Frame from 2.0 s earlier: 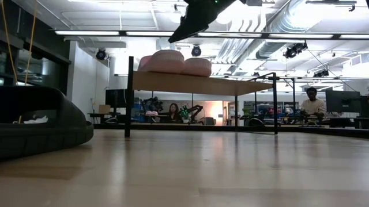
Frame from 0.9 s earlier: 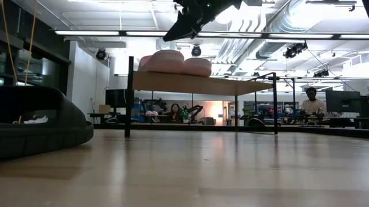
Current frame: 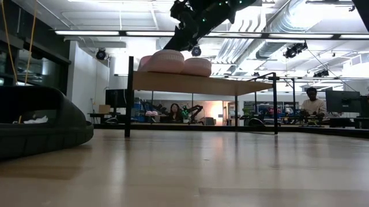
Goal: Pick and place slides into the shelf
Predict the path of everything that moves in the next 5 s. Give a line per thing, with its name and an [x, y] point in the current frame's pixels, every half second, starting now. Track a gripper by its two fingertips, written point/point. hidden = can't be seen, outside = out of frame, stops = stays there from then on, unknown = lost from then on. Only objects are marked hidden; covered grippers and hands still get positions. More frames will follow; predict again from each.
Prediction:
pink slide: [162, 62] [162, 62] [162, 62] [161, 62] [158, 63] [158, 63] [158, 63] [154, 62] stops
robot's right gripper: [162, 52]/[162, 52] [157, 51]/[157, 51] [158, 51]/[158, 51] [156, 59]/[156, 59] [151, 61]/[151, 61] [148, 58]/[148, 58] [151, 61]/[151, 61] [151, 59]/[151, 59] [152, 60]/[152, 60] [144, 52]/[144, 52] [148, 32]/[148, 32]

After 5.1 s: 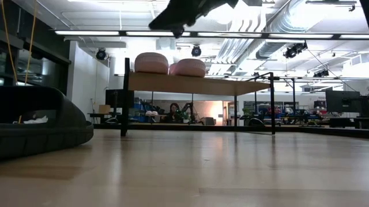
robot's left gripper: outside outside outside outside outside outside [44, 18]/[17, 11] [37, 57]/[14, 66] [41, 75]/[23, 89] [52, 89]/[40, 104] [58, 94]/[52, 104]
robot's right gripper: [152, 25]/[152, 25] [177, 7]/[177, 7] [187, 10]/[187, 10] [193, 0]/[193, 0] outside outside outside outside outside outside outside

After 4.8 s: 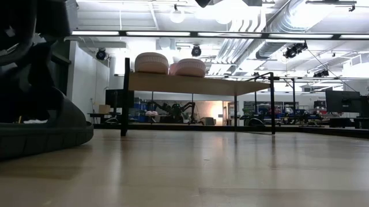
black slide: [38, 123] [38, 116] [47, 93] [70, 32] hidden hidden hidden hidden hidden hidden hidden
robot's left gripper: [60, 92]/[50, 106] [56, 97]/[55, 99] [75, 76]/[75, 76] outside outside outside outside stops

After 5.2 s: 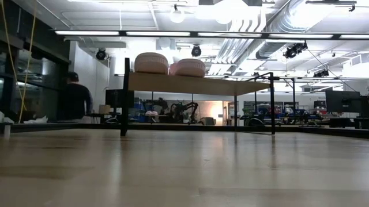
black slide: hidden hidden hidden hidden hidden hidden hidden [179, 11] [203, 17] [227, 24] [235, 32]
robot's right gripper: outside outside outside outside outside outside outside outside outside outside [240, 9]/[240, 9]

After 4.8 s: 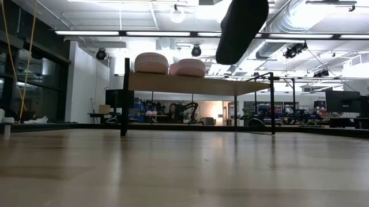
black slide: [242, 28] [224, 37] [229, 49] [235, 52] [242, 53] [248, 53] [252, 54] [254, 59] [256, 66] [257, 70] [257, 70]
robot's right gripper: [252, 7]/[252, 7] [233, 20]/[233, 20] [236, 33]/[235, 33] [242, 37]/[242, 37] [250, 40]/[250, 40] [257, 40]/[255, 41] [266, 37]/[262, 40] [269, 31]/[262, 40] [271, 30]/[263, 40] [267, 31]/[260, 41] [275, 59]/[273, 61]

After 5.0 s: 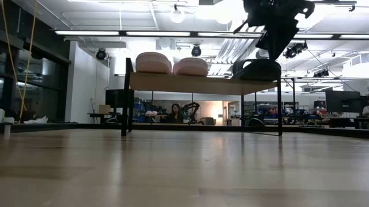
pink slide: [191, 67] [191, 67] [190, 68] [190, 68] [190, 68] [190, 68] [190, 68] [190, 68] [190, 68] [185, 67] [181, 67]
robot's right gripper: [275, 59]/[273, 61] [273, 72]/[273, 72] [267, 73]/[267, 73] [263, 71]/[263, 71] [264, 69]/[264, 69] [247, 49]/[247, 49] [228, 49]/[228, 49] [213, 53]/[213, 53] [208, 66]/[208, 66] [203, 74]/[203, 74] [195, 68]/[195, 68]

